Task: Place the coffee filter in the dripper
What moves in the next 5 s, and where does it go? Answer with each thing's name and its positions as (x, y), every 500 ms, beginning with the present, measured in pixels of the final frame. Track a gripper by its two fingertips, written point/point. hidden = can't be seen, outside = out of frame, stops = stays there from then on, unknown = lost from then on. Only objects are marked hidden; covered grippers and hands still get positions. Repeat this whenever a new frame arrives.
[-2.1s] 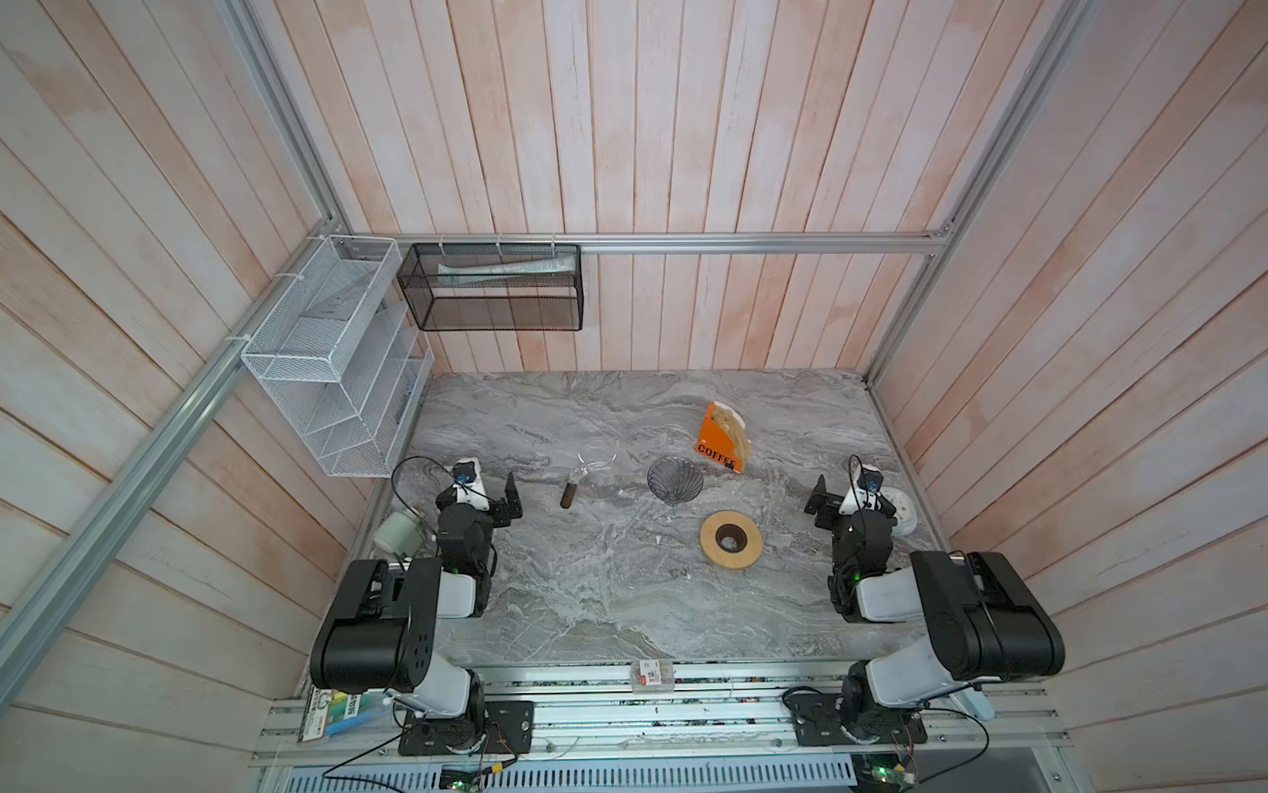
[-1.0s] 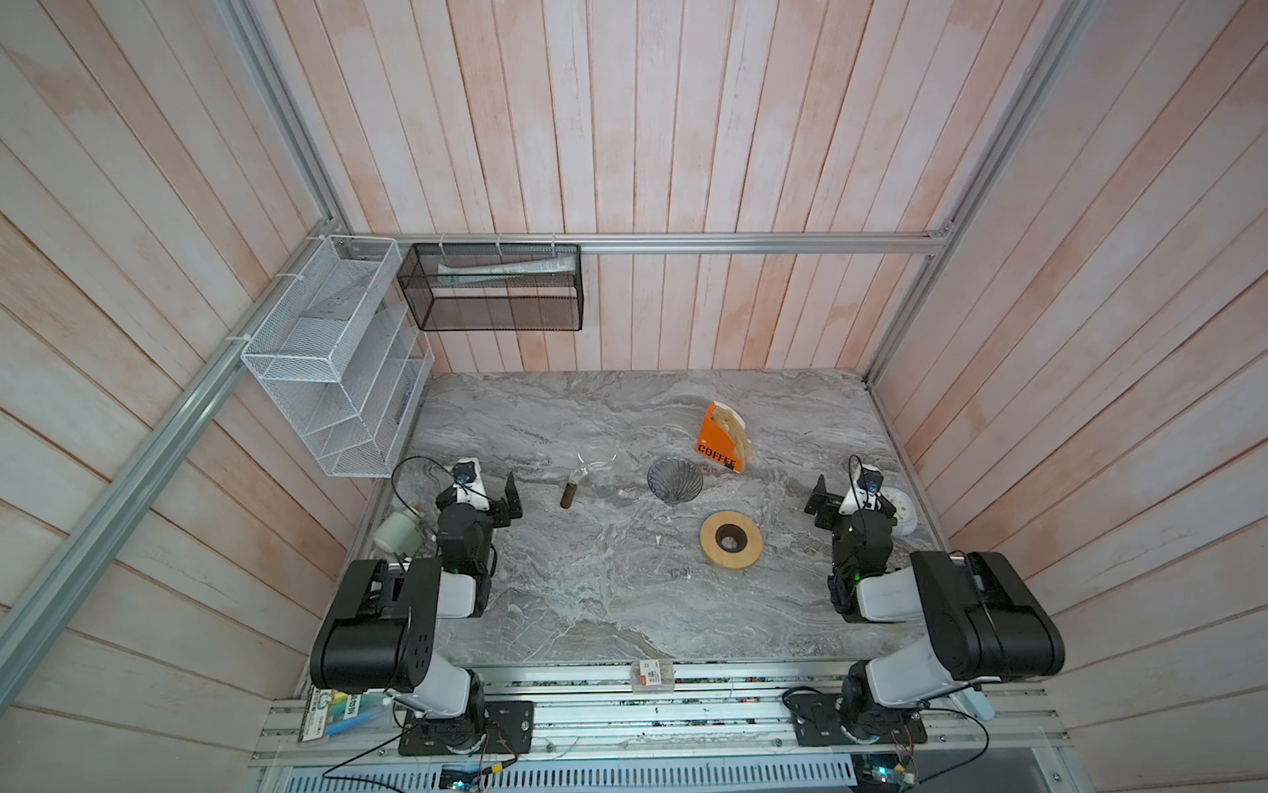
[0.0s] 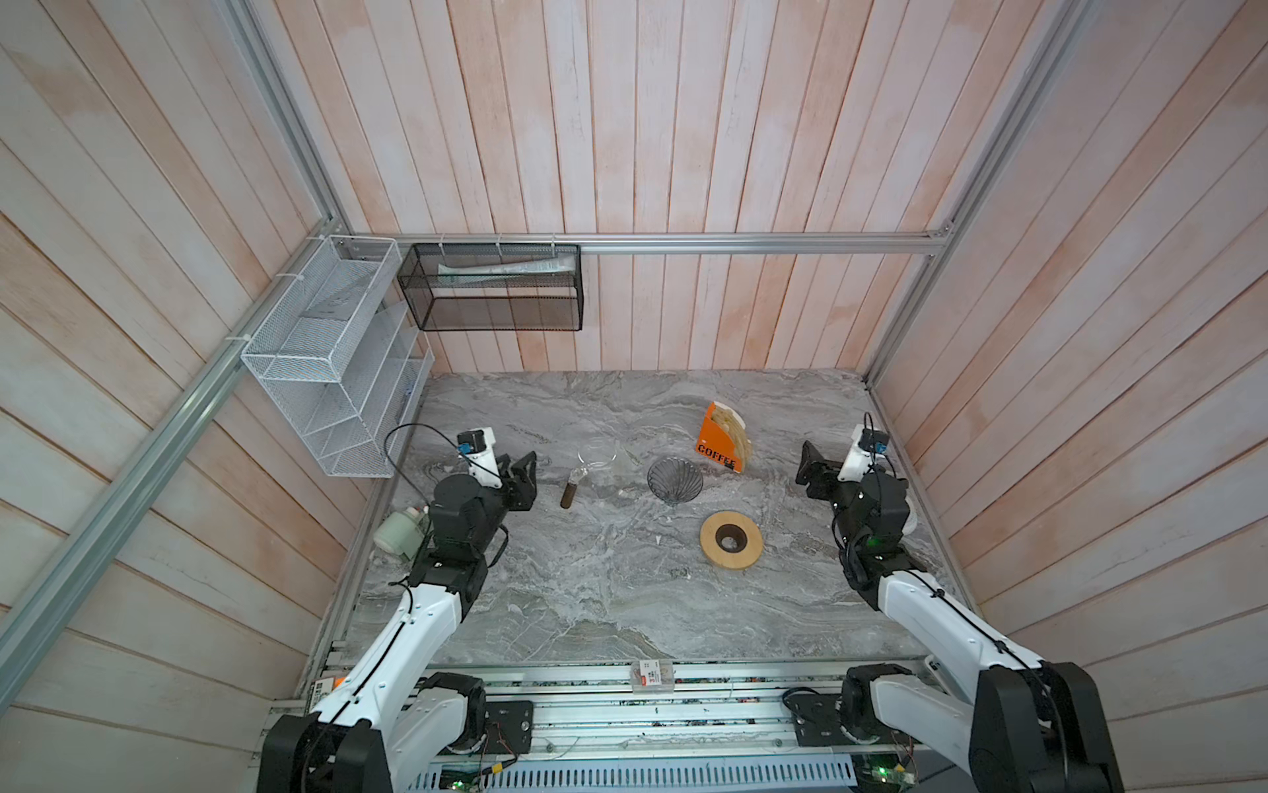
clear glass carafe with brown handle: (584, 472) (584, 472) (584, 472) (584, 472) (584, 472) (588, 473) (592, 478) (600, 500) (615, 524) (631, 558) (645, 592)
robot's left gripper: (510, 457)/(535, 455) (560, 496)/(581, 496) (564, 487)/(584, 489) (566, 476)/(584, 478) (571, 477)/(584, 479) (576, 480)/(586, 482) (580, 488)/(589, 490) (584, 508)/(593, 510) (602, 531)/(611, 534) (613, 558)/(622, 561) (623, 584)/(633, 588)
robot's right gripper: (806, 444)/(849, 451) (760, 467)/(798, 469) (755, 458)/(792, 460) stops

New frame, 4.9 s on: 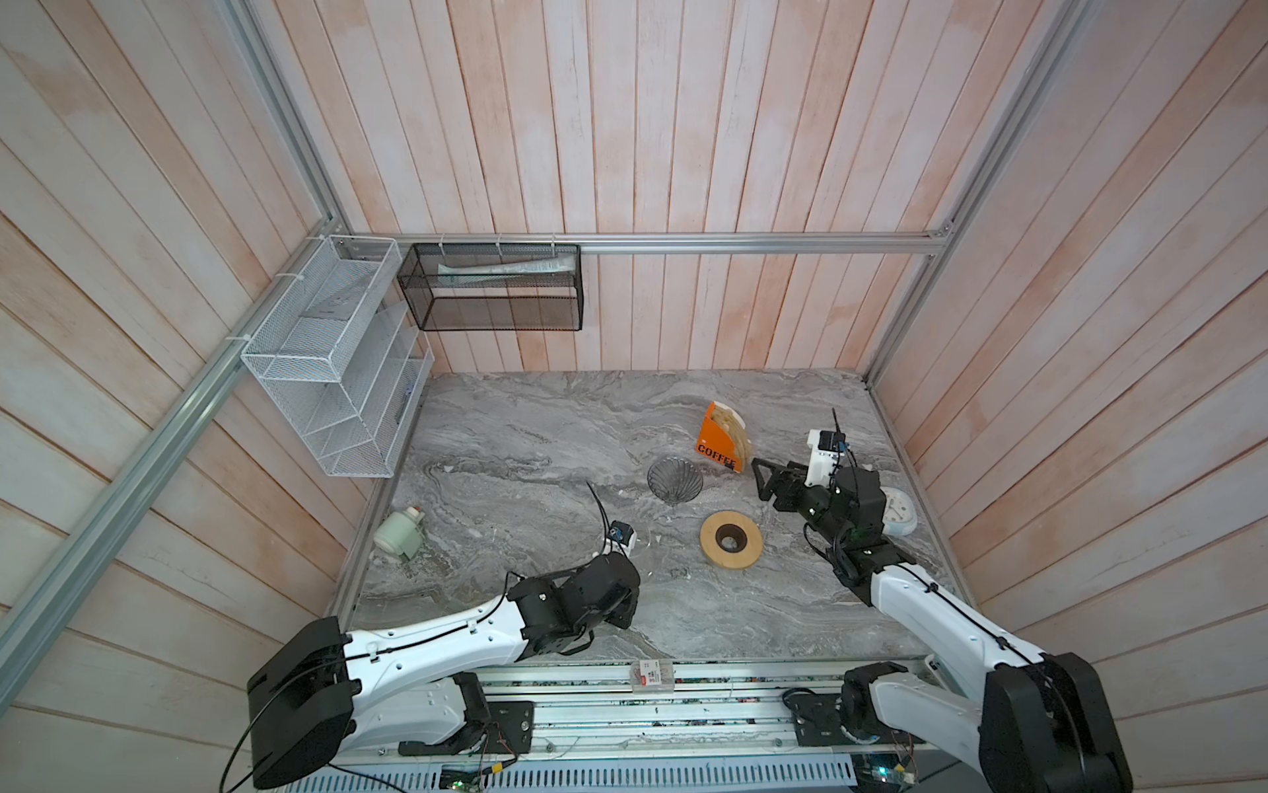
clear glass carafe with brown handle: (642, 587) (657, 611) (662, 615) (662, 613) (651, 601) (634, 585) (621, 570) (616, 563) (613, 559) (600, 547) (589, 533)
robot's left gripper: (623, 581)/(632, 584) (625, 599)/(635, 604) (620, 593)/(629, 597) (611, 588)/(628, 595) (598, 576)/(616, 581) (581, 575)/(600, 578) (560, 563)/(578, 564) (558, 556)/(584, 558) (545, 559)/(576, 561) (529, 554)/(560, 553) (522, 540)/(553, 537)
robot's right gripper: (755, 461)/(787, 465) (753, 462)/(785, 466) (752, 463)/(784, 467) (751, 463)/(783, 467) (752, 462)/(783, 467) (749, 464)/(781, 469) (747, 461)/(779, 465) (745, 463)/(777, 467) (741, 463)/(773, 467) (737, 460)/(767, 464) (734, 506)/(767, 511)

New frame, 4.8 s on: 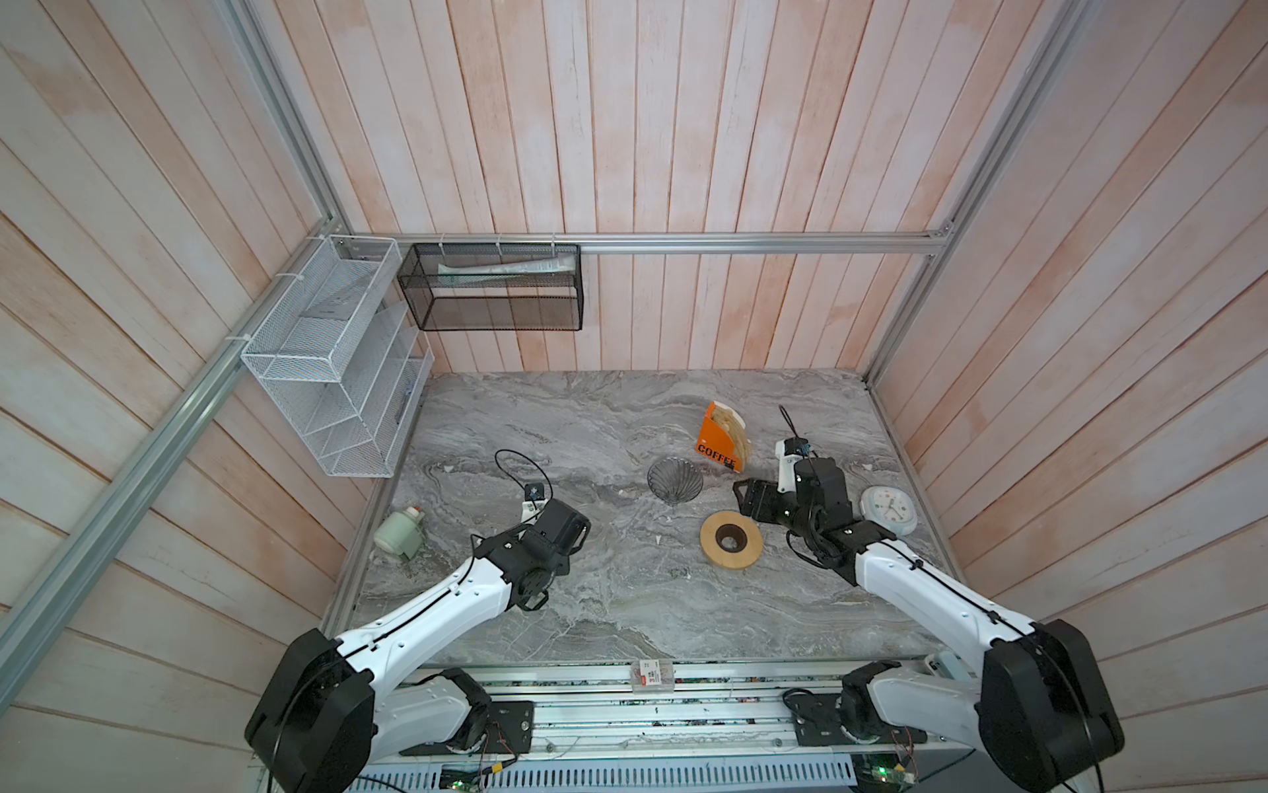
round wooden dripper holder ring: (731, 539) (731, 539) (731, 539) (730, 539) (730, 523) (701, 494) (629, 487) (592, 499) (583, 509) stops
robot's left gripper: (523, 547)/(554, 545) (528, 529)/(559, 527) (541, 524)/(572, 523) (548, 516)/(578, 517) (549, 511)/(579, 512) (532, 496)/(561, 491) (512, 485)/(540, 476) (521, 485)/(548, 478) (535, 490)/(561, 486) (539, 500)/(565, 496) (536, 503)/(562, 499)
robot's right gripper: (735, 486)/(767, 491) (739, 524)/(772, 531) (736, 539)/(765, 544) (739, 539)/(759, 542) (741, 529)/(761, 531) (725, 491)/(745, 491) (635, 479)/(653, 474) (593, 497)/(610, 490) stops

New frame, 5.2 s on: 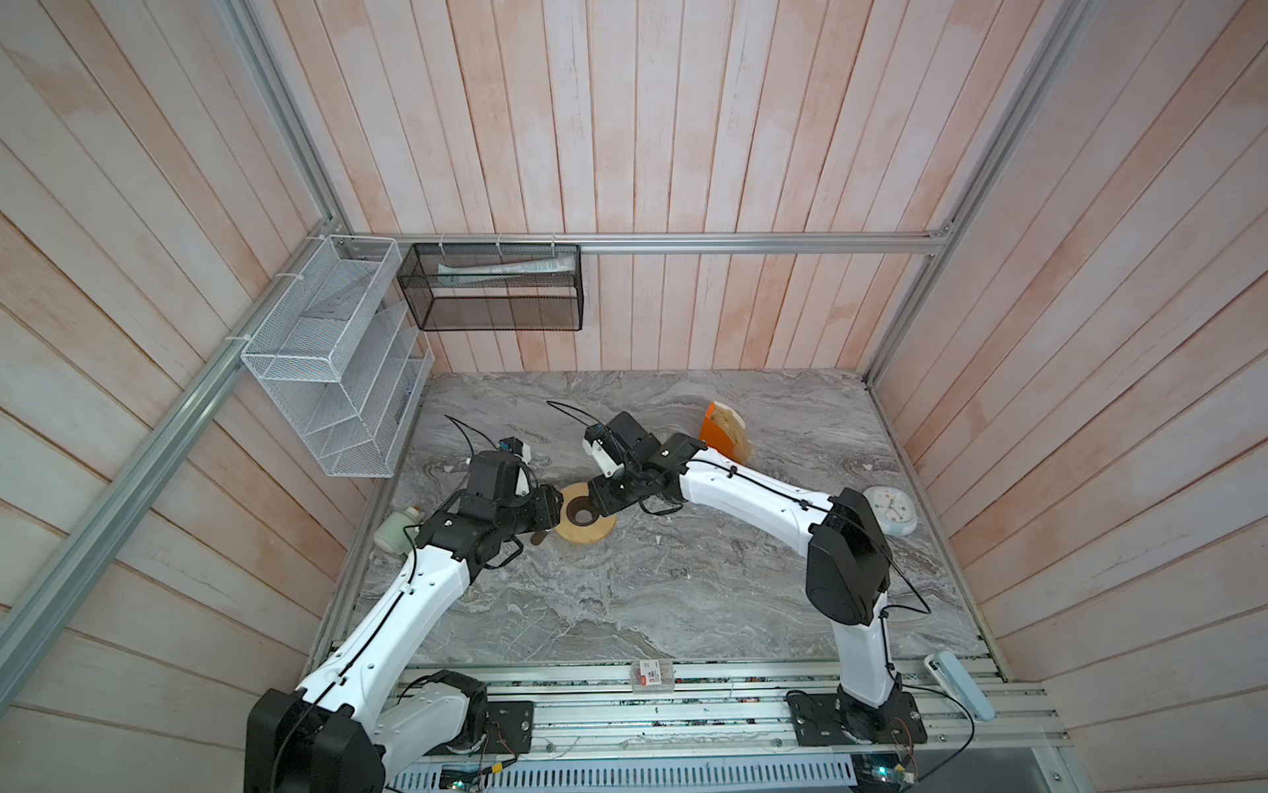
clear glass carafe with brown handle: (577, 523) (579, 523) (584, 523) (591, 524) (598, 525) stops
round wooden dripper holder ring: (583, 511) (585, 514) (590, 516) (598, 521) (606, 523) stops
robot's left gripper: (536, 503)/(562, 499) (535, 504)/(561, 499) (535, 505)/(561, 501) (535, 506)/(561, 502) (543, 511)/(569, 508) (544, 512)/(570, 509) (541, 481)/(566, 477) stops
robot's right gripper: (589, 503)/(609, 494) (589, 504)/(609, 493) (595, 512)/(615, 502) (606, 517)/(626, 507) (613, 520)/(634, 510) (617, 507)/(640, 498) (704, 474)/(726, 475) (691, 475)/(709, 476) (692, 476)/(702, 476) (690, 471)/(691, 471) (691, 465)/(693, 465)

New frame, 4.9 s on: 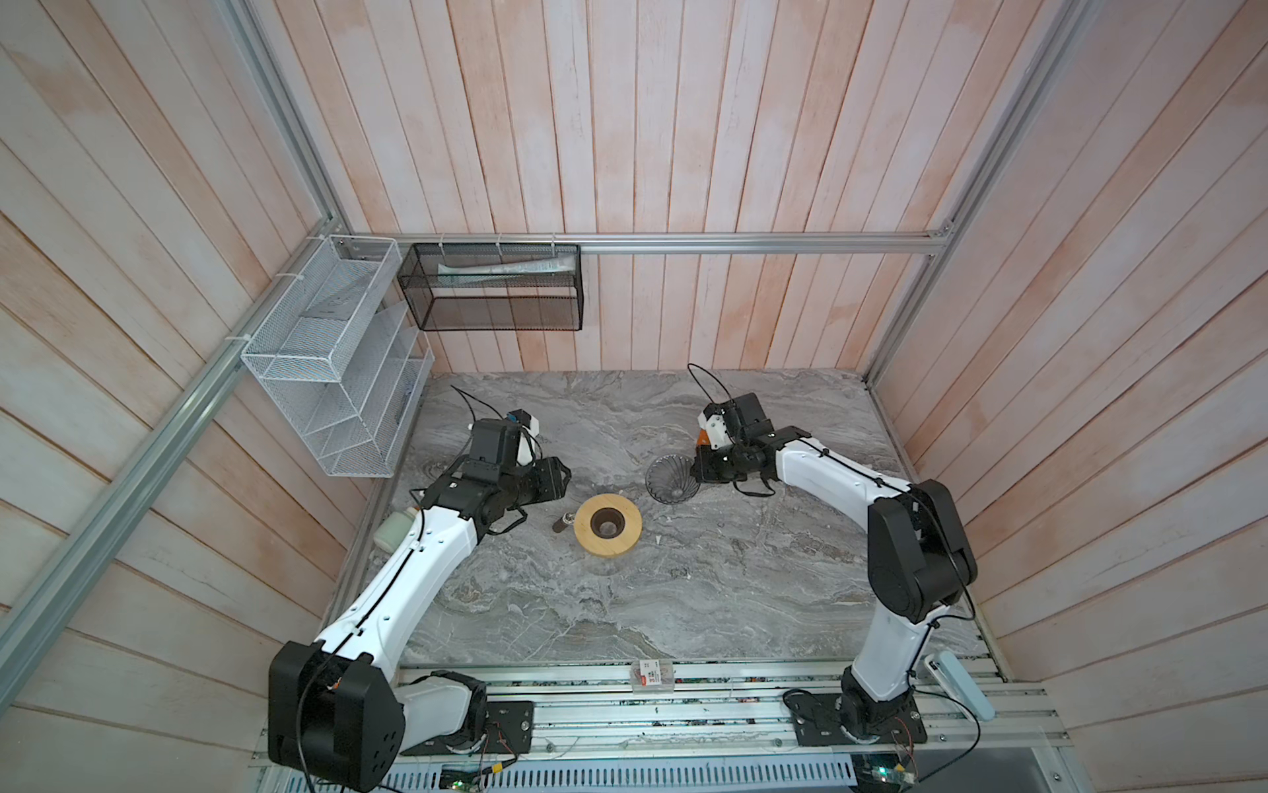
ribbed smoky glass dripper cone: (672, 480) (658, 446) (637, 475) (618, 500) (612, 506) stops
robot's left gripper: (547, 478)/(570, 474) (549, 475)/(571, 472) (562, 474)/(582, 473) (563, 478)/(582, 478) (565, 488)/(582, 487) (566, 492)/(580, 491) (571, 494)/(581, 494) stops
robot's right gripper: (691, 472)/(693, 472) (677, 437)/(678, 437) (640, 466)/(641, 465) (635, 485)/(637, 484) (628, 490)/(630, 489) stops

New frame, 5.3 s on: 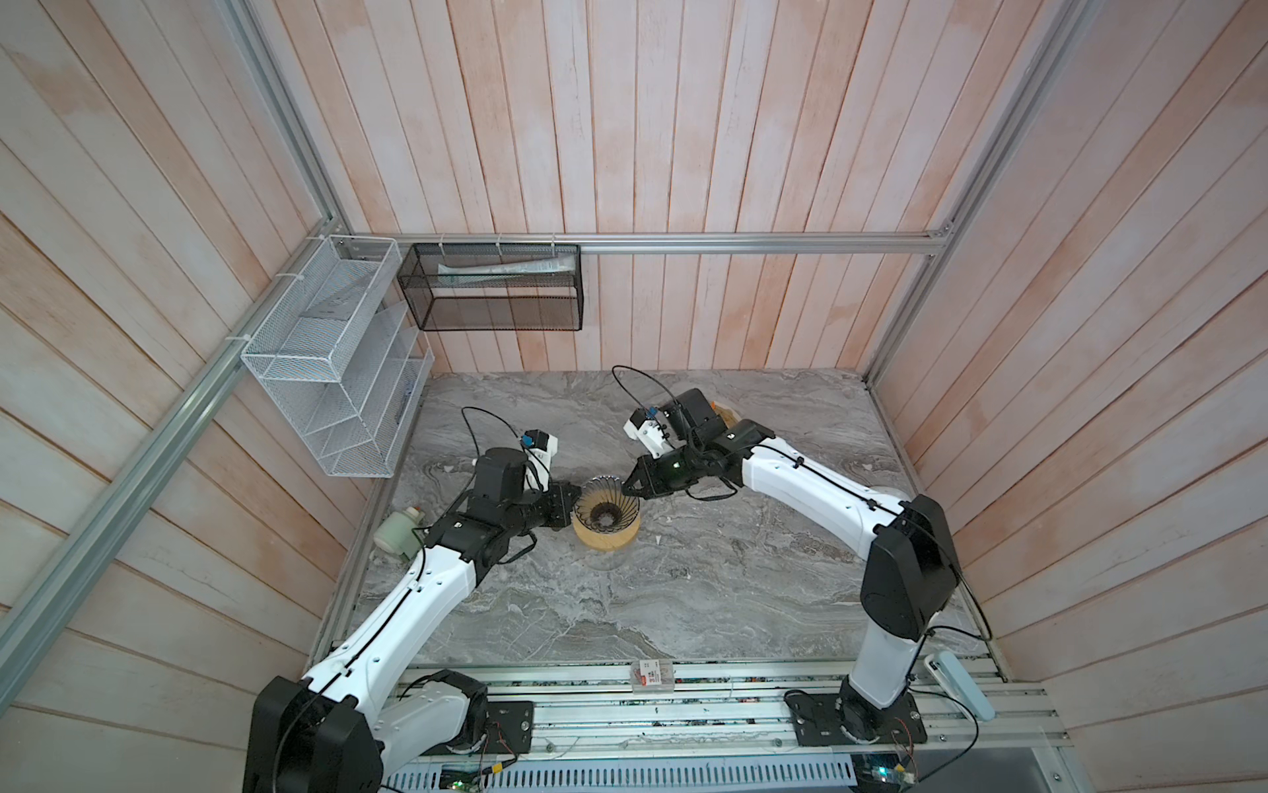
robot's left gripper: (579, 493)/(580, 493) (578, 493)/(579, 493) (578, 493)/(579, 493) (579, 493)/(579, 493) (581, 494)/(582, 494) (587, 496)/(588, 496) (590, 511)/(601, 510) stops
robot's right gripper: (623, 492)/(624, 492) (621, 492)/(623, 492) (621, 492)/(623, 492) (622, 492)/(624, 491) (625, 489)/(626, 489) (629, 489)/(633, 488) (630, 490)/(641, 488) (638, 479)/(650, 477) (638, 495)/(647, 493) stops

